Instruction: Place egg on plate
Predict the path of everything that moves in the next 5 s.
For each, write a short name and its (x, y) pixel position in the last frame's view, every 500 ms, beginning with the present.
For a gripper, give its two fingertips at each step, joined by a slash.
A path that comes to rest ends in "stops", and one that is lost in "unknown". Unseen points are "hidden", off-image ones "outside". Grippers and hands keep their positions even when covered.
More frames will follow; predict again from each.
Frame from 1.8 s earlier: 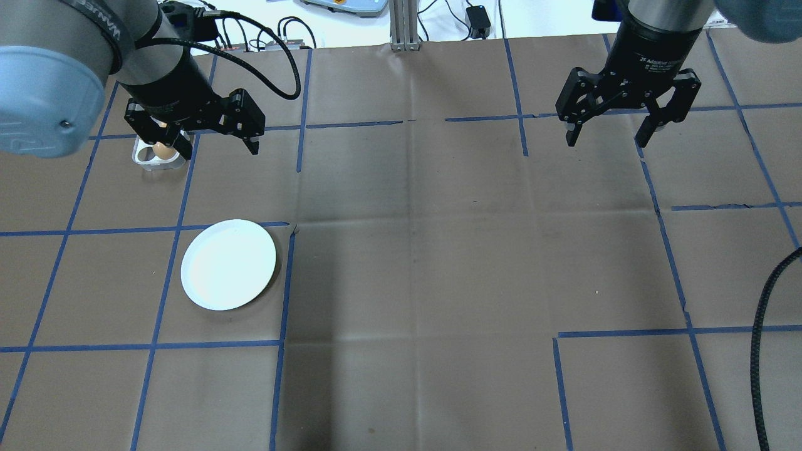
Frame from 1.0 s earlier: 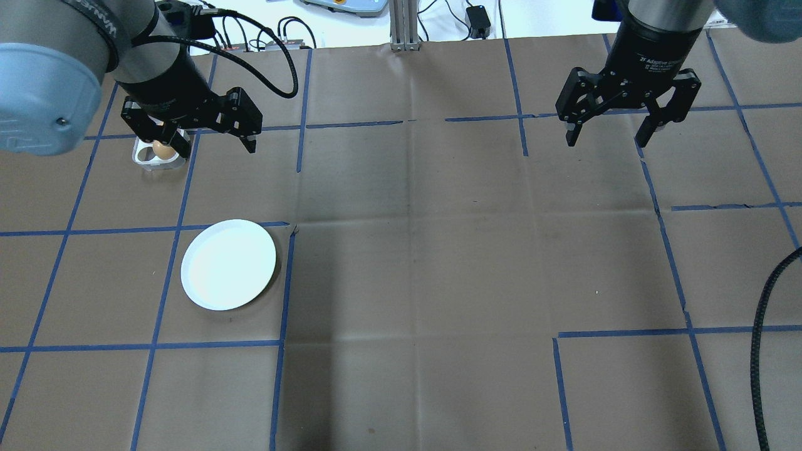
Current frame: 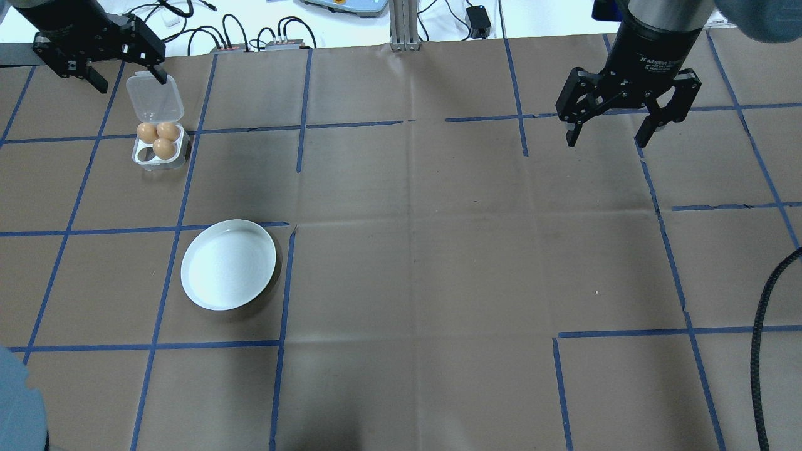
brown egg: (164, 149) (164, 149) (164, 149) (164, 149) (164, 149) (164, 149) (164, 149) (164, 149) (163, 149) (161, 148) (147, 136)
robot's left gripper: (108, 89)/(164, 81) (75, 85)/(125, 81) (92, 106)/(137, 103) (119, 127)/(159, 126) (134, 144)/(172, 143) (143, 150)/(174, 149) (146, 147)/(171, 147) (148, 149)/(173, 148) (155, 150)/(171, 150) (161, 149)/(163, 149) (148, 137)/(148, 137)

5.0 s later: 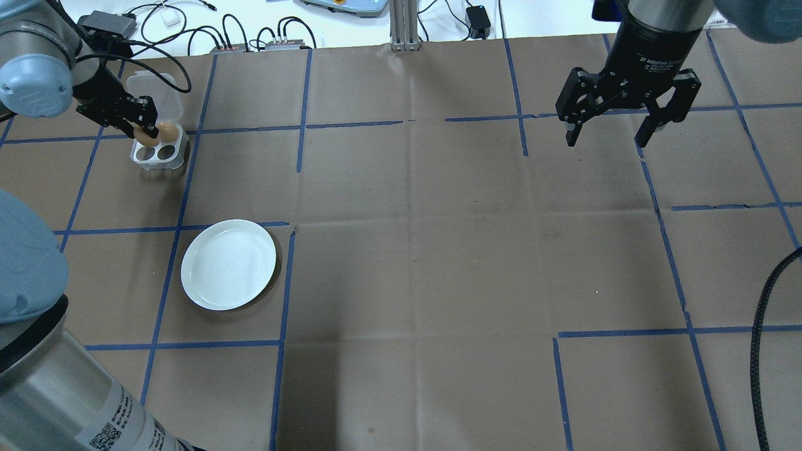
brown egg: (145, 135) (140, 132) (184, 192) (217, 238) (228, 251) (222, 245) (206, 242) stops
robot's left gripper: (146, 135)/(146, 135) (136, 134)/(136, 134) (189, 187)/(189, 187) (216, 245)/(226, 244) (199, 249)/(244, 244) (170, 216)/(219, 212) (142, 170)/(194, 166) (115, 119)/(163, 119) (75, 100)/(115, 114) (79, 93)/(106, 116) (115, 99)/(126, 127)

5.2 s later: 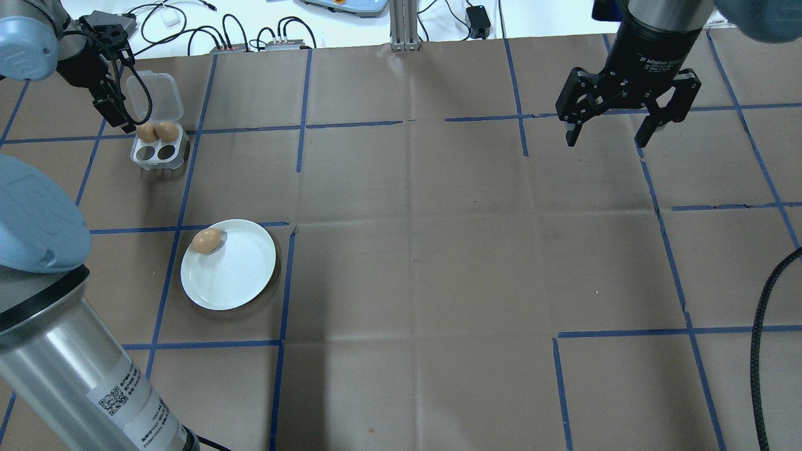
brown egg: (147, 132) (147, 132) (147, 132) (148, 131) (150, 130) (150, 130) (148, 126) (135, 115) (125, 127) (140, 162) (190, 210)
robot's left gripper: (121, 101)/(131, 130) (135, 107)/(143, 134) (141, 113)/(148, 139) (144, 119)/(150, 142) (145, 124)/(150, 142) (145, 128)/(149, 140) (145, 126)/(148, 137) (131, 111)/(135, 122) (116, 122)/(120, 130) (143, 171)/(152, 176) (188, 215)/(201, 216)

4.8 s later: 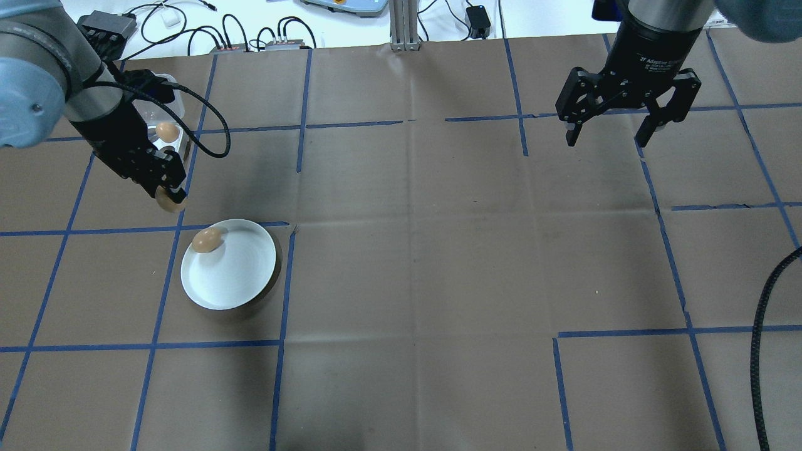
brown egg: (169, 198) (212, 224) (225, 230) (236, 233) stops
robot's left gripper: (165, 197)/(176, 199) (207, 225)/(219, 225) (213, 233)/(249, 232) (207, 233)/(251, 232) (183, 190)/(230, 189) (146, 138)/(195, 136) (106, 85)/(152, 82) (121, 92)/(159, 92) (144, 127)/(181, 128) (150, 131)/(180, 132) (156, 132)/(175, 133)

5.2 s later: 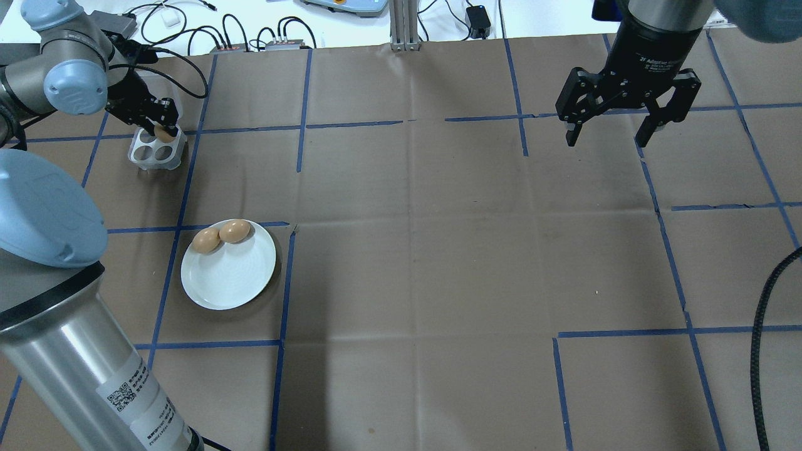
brown egg: (164, 132) (159, 130) (136, 118) (131, 133) (172, 196) (222, 241) (242, 250) (255, 245) (260, 247) stops
robot's left gripper: (159, 133)/(172, 133) (161, 131)/(166, 131) (134, 118)/(138, 118) (135, 150)/(139, 150) (197, 223)/(201, 222) (230, 254)/(237, 253) (217, 251)/(262, 244) (202, 223)/(250, 216) (168, 184)/(224, 175) (181, 173)/(244, 163) (193, 168)/(256, 161)

